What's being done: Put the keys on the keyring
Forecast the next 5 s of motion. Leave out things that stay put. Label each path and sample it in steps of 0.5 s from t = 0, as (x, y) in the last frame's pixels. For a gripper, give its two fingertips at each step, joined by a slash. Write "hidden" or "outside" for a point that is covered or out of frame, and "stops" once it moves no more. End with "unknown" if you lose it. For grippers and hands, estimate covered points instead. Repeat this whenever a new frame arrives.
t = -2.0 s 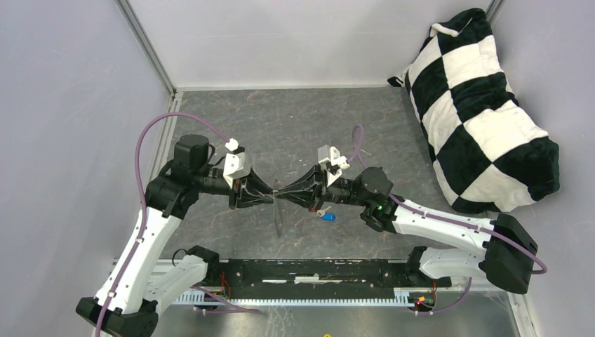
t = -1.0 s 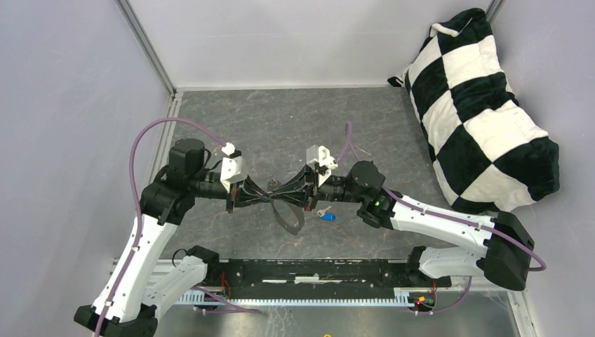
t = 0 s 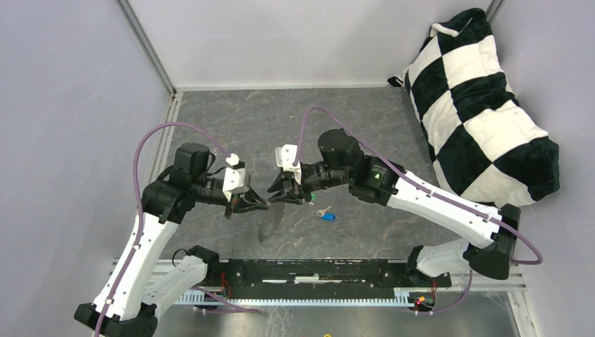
large metal keyring plate: (271, 219) (278, 220) (271, 219) (276, 218) (272, 217) (277, 216) (283, 214) (276, 211) (281, 210) (277, 210) (275, 211)
robot's left gripper: (270, 207)/(270, 207) (270, 206)/(270, 206) (269, 205)/(269, 205) (269, 202)/(269, 202) (269, 202)/(269, 202) (270, 196)/(270, 208) (273, 198)/(273, 208) (277, 190)/(276, 201) (277, 191)/(277, 197) (277, 196)/(277, 196) (271, 199)/(271, 199)
robot's right gripper: (269, 200)/(268, 192) (266, 198)/(265, 187) (267, 202)/(266, 186) (266, 203)/(266, 194) (265, 198)/(265, 197) (272, 195)/(272, 195) (276, 196)/(276, 196) (273, 189)/(273, 189) (274, 189)/(274, 189) (276, 196)/(277, 192) (282, 200)/(283, 189)

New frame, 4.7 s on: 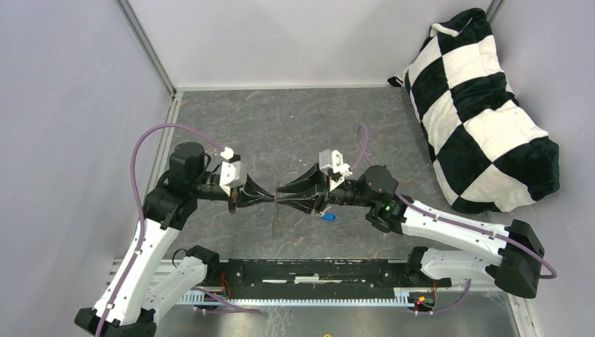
robot's right gripper: (276, 199)/(276, 190) (283, 203)/(284, 192) (279, 202)/(279, 190) (274, 199)/(274, 191) (272, 194)/(272, 194) (273, 195)/(273, 195) (273, 196)/(273, 196) (290, 190)/(299, 166) (329, 219)/(346, 203) (324, 220)/(337, 208) (317, 220)/(326, 211)

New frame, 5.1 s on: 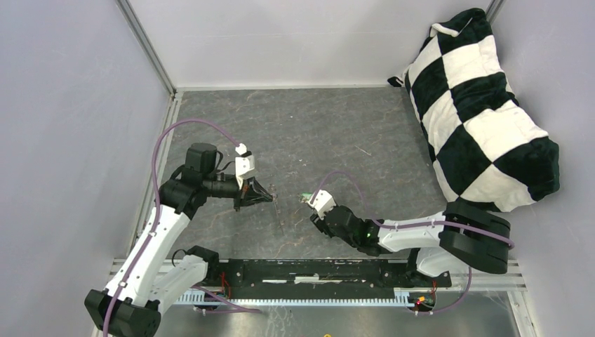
robot's right gripper: (317, 220)/(324, 212) (321, 211)/(321, 211) (320, 212)/(323, 209) (321, 217)/(337, 203) (325, 220)/(337, 209) (321, 224)/(333, 211) (317, 222)/(326, 212) (317, 218)/(320, 215) (318, 214)/(318, 214) stops

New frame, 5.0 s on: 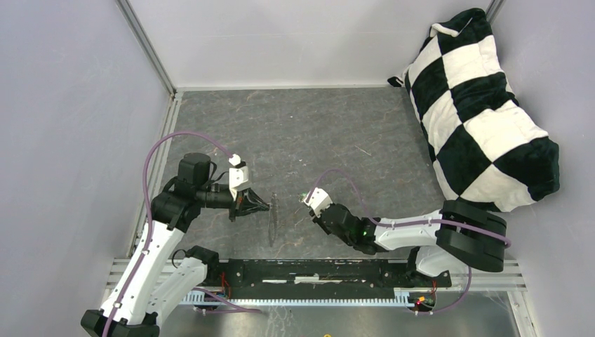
key with blue tag: hidden hidden hidden (314, 211) (302, 211) (305, 204) hidden hidden hidden (334, 214) (334, 213)
robot's right gripper: (317, 214)/(320, 210) (318, 212)/(319, 212) (320, 204)/(320, 204) (309, 204)/(309, 204) (293, 205)/(293, 205) (313, 202)/(313, 202) (333, 213)/(333, 213) (330, 211)/(334, 208) (326, 210)/(336, 203) (330, 222)/(337, 218) (330, 220)/(335, 217)

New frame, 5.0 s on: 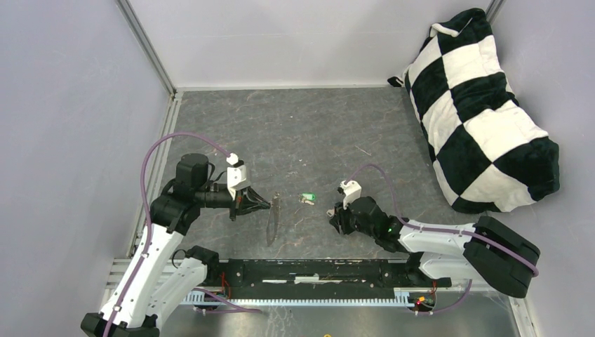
large metal keyring plate: (272, 220) (273, 220) (273, 220) (275, 213) (276, 207) stops
key with blue tag: (334, 213) (332, 209) (336, 201) (319, 204) (300, 205) (280, 199) (277, 201) (276, 198) stops
robot's left gripper: (270, 205)/(270, 205) (271, 207)/(271, 207) (272, 208)/(272, 208) (272, 207)/(272, 207) (274, 194)/(274, 194) stops
robot's right gripper: (330, 220)/(335, 217) (333, 214)/(335, 213) (336, 208)/(336, 208) (327, 207)/(327, 207) (305, 199)/(305, 199) (281, 191)/(281, 191) (279, 195)/(279, 195) (277, 192)/(277, 192) (276, 189)/(276, 189) stops

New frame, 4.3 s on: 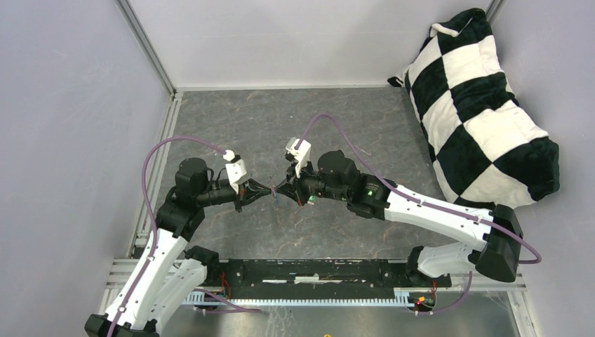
robot's left gripper: (271, 190)/(271, 190) (271, 190)/(271, 190) (271, 190)/(271, 190) (271, 190)/(271, 190) (272, 189)/(272, 189) (275, 193)/(275, 193) (277, 194)/(277, 194) (277, 195)/(277, 195) (277, 196)/(277, 196) (276, 197)/(276, 197) (275, 195)/(275, 202)
robot's right gripper: (276, 188)/(276, 188) (278, 186)/(278, 186) (280, 185)/(280, 185) (281, 187)/(281, 187) (281, 190)/(281, 190) (288, 189)/(292, 179) (281, 193)/(282, 177) (281, 199)/(281, 185) (278, 198)/(278, 190) (278, 193)/(278, 193) (279, 189)/(279, 189)

